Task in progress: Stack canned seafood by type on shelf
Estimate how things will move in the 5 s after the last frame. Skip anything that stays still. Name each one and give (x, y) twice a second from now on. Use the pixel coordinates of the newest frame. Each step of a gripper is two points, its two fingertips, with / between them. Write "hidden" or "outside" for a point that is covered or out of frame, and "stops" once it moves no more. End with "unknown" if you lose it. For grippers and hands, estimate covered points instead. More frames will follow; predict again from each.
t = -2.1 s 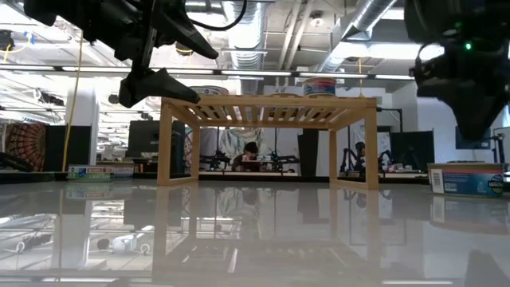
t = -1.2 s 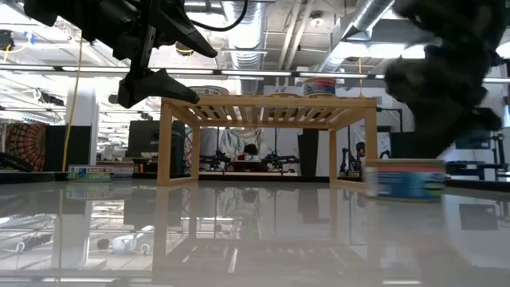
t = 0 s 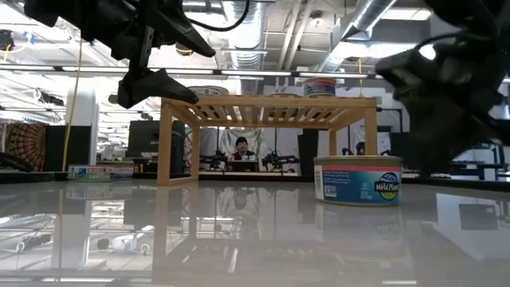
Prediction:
blue and pink salmon can: (358, 180) (284, 180) stops
robot's left gripper: (199, 98)/(213, 56) (198, 96)/(210, 53) (200, 80)/(215, 33) (228, 75)/(251, 31) (250, 93)/(280, 47) (239, 103)/(270, 61) (233, 109)/(264, 70) (205, 130)/(240, 99) (209, 140)/(245, 104) (213, 153)/(251, 117) (221, 159)/(260, 120)
robot's right gripper: (409, 169)/(422, 177) (346, 145)/(356, 156) (388, 110)/(396, 120) (450, 105)/(456, 115) (405, 96)/(410, 110) (363, 80)/(376, 118) (332, 104)/(350, 143) (319, 129)/(342, 168) (314, 142)/(338, 176) (315, 144)/(329, 167) (315, 143)/(329, 165)

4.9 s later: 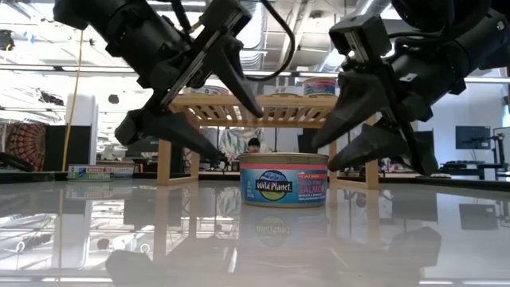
blue and pink salmon can: (284, 180) (278, 180) (273, 180) (272, 180) (274, 180) (277, 178) (287, 164) (323, 159) (315, 159) (304, 160) (289, 159)
robot's left gripper: (221, 158)/(260, 119) (224, 156)/(262, 116) (224, 156)/(262, 116) (220, 159)/(259, 120) (218, 161)/(257, 120) (217, 160)/(260, 114) (220, 158)/(263, 110) (228, 152)/(270, 102) (253, 133)/(289, 83) (260, 127)/(295, 79) (253, 116)/(287, 70)
robot's right gripper: (316, 145)/(330, 167) (317, 149)/(332, 170) (309, 159)/(323, 181) (309, 162)/(318, 175) (310, 165)/(315, 171) (316, 171)/(320, 178) (323, 179)/(328, 185) (343, 198)/(349, 203) (333, 172)/(338, 178) (319, 120)/(323, 127) (336, 130)/(339, 135)

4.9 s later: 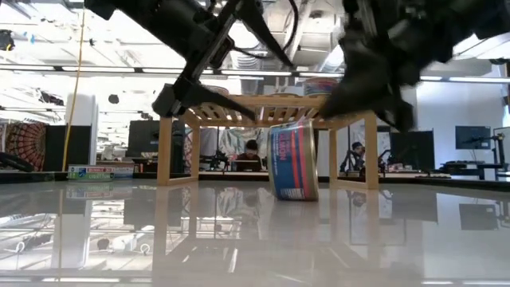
blue and pink salmon can: (292, 160) (278, 156) stops
robot's left gripper: (260, 114)/(293, 67) (248, 100)/(279, 54) (211, 84)/(243, 43) (210, 90)/(242, 51) (215, 94)/(246, 57) (220, 95)/(255, 53) (268, 54)/(308, 12) (260, 72)/(306, 44) (258, 74)/(304, 46) (257, 73)/(304, 45) (262, 125)/(318, 101)
robot's right gripper: (320, 110)/(323, 115) (281, 74)/(283, 81) (313, 120)/(315, 124) (348, 150)/(349, 151) (434, 185)/(435, 185) (441, 184)/(442, 185) (435, 181)/(436, 182) stops

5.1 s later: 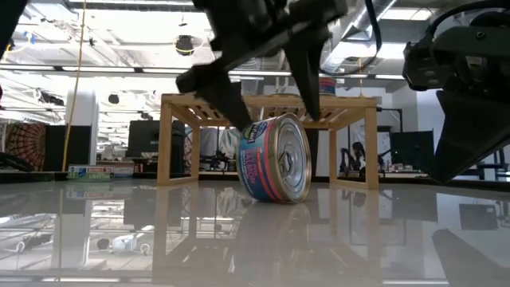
blue and pink salmon can: (275, 158) (265, 158) (267, 28) (275, 26) (283, 25) (291, 23) (295, 29) (290, 37) (274, 46) (288, 54) (279, 66)
robot's left gripper: (255, 141)/(314, 121) (232, 153)/(263, 148) (242, 30)/(262, 12) outside (274, 40)/(281, 12) (277, 39)/(283, 10) (288, 19)/outside (283, 47)/(288, 26) (266, 53)/(273, 37) (278, 60)/(285, 45) (269, 71)/(276, 57)
robot's right gripper: (437, 180)/(438, 181) (436, 179)/(437, 180) (438, 181)/(439, 182) (427, 182)/(428, 183) (424, 181)/(425, 182) (418, 180)/(419, 180) (415, 178)/(416, 179) (411, 177)/(413, 178) (393, 176)/(395, 177) (363, 171)/(365, 172) (363, 172)/(365, 173)

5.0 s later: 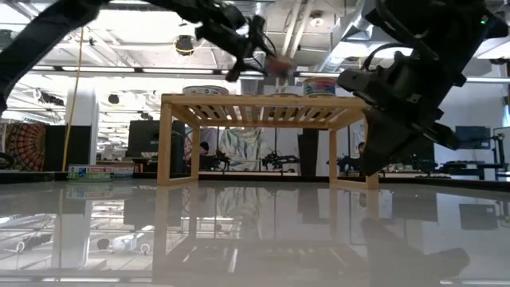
blue and pink salmon can: (279, 66) (278, 73) (277, 80) (279, 83) (281, 83) stops
robot's left gripper: (269, 71)/(276, 57) (263, 88)/(271, 76) (263, 89)/(273, 76) (266, 85)/(276, 72) (269, 87)/(279, 74) (269, 87)/(279, 74) (266, 89)/(279, 74) (264, 91)/(278, 76) (262, 88)/(276, 73) (233, 69)/(247, 57) (246, 45)/(261, 35)
robot's right gripper: (363, 172)/(365, 173) (361, 174)/(363, 175) (360, 174)/(362, 175) (361, 174)/(363, 175) (362, 175)/(364, 176) (362, 175)/(364, 176) (362, 175)/(364, 176) (362, 174)/(364, 175) (362, 174)/(365, 175) (364, 175)/(366, 176) (377, 176)/(379, 177)

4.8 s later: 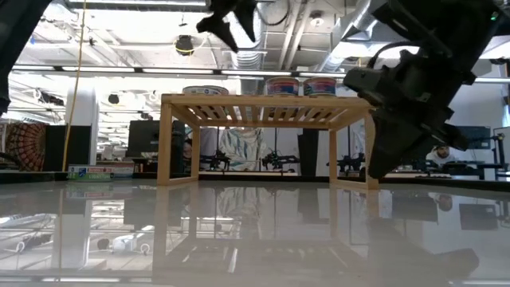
robot's left gripper: (238, 53)/(253, 44) (245, 34)/(263, 25) (234, 52)/(256, 44) (242, 68)/(266, 43) (204, 72)/(212, 36) (184, 86)/(181, 54) (162, 75)/(139, 35) (139, 52)/(110, 15) (134, 13)/outside (132, 1)/outside (127, 6)/outside
robot's right gripper: (370, 175)/(372, 176) (392, 177)/(394, 178) (430, 174)/(432, 175) (441, 172)/(442, 174) (440, 173)/(441, 174) (409, 164)/(410, 166) (364, 133)/(364, 134) (343, 87)/(344, 88) (340, 85)/(342, 87) (337, 86)/(339, 88) (338, 96)/(340, 97)

